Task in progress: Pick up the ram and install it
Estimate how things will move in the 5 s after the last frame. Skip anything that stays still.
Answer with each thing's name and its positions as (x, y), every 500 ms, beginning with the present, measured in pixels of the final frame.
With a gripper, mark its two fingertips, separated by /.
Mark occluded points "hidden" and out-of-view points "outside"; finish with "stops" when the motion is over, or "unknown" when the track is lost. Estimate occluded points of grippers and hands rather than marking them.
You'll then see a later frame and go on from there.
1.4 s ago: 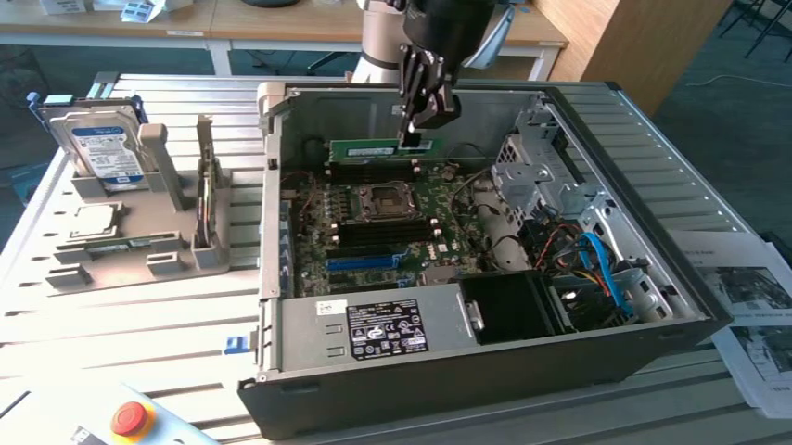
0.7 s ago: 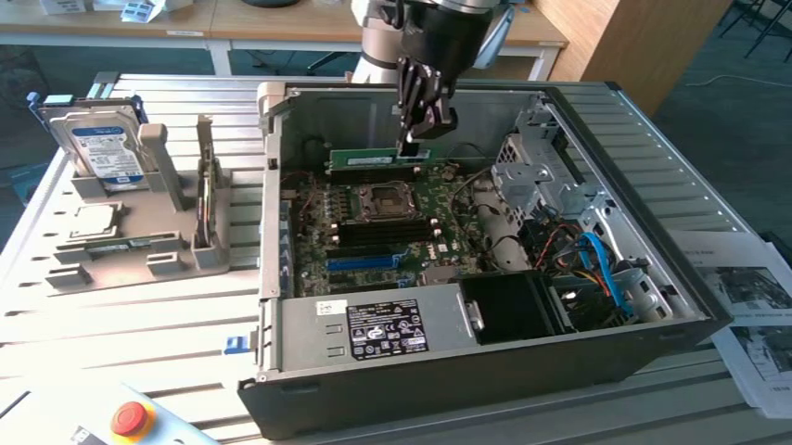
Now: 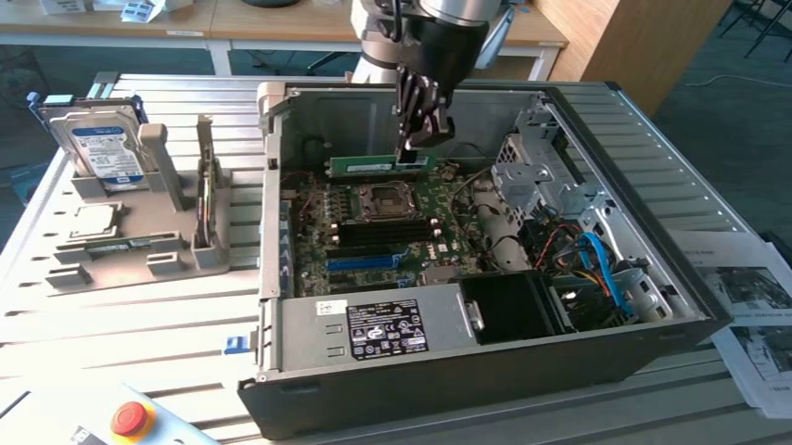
green RAM stick: (382, 166) (381, 171) (381, 176) (380, 180) (378, 185) (377, 190) (376, 195) (375, 200) (375, 204) stops
gripper: (404, 158)/(405, 159) (403, 164)/(404, 165) (402, 169)/(403, 170) (401, 174)/(401, 175) (400, 178)/(400, 179) (399, 183)/(399, 184) (397, 188)/(398, 189) (396, 193)/(396, 194) (395, 198)/(395, 199) stops

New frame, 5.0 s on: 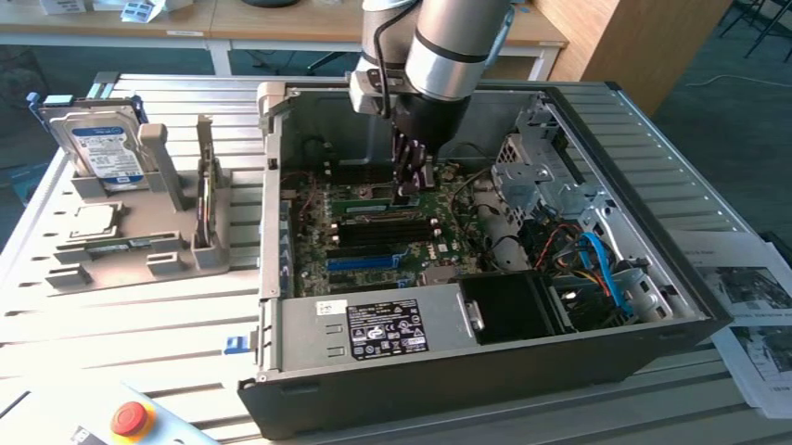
green RAM stick: (379, 206) (383, 206) (385, 207) (386, 210) (387, 211) (387, 212) (387, 211) (389, 211) stops
gripper: (397, 201)/(397, 202) (403, 200)/(403, 201) (404, 200)/(404, 201) (405, 203)/(405, 204) (407, 207)/(407, 208) (407, 207)/(407, 208) (407, 206)/(407, 207) (408, 206)/(408, 207) (412, 206)/(412, 207) stops

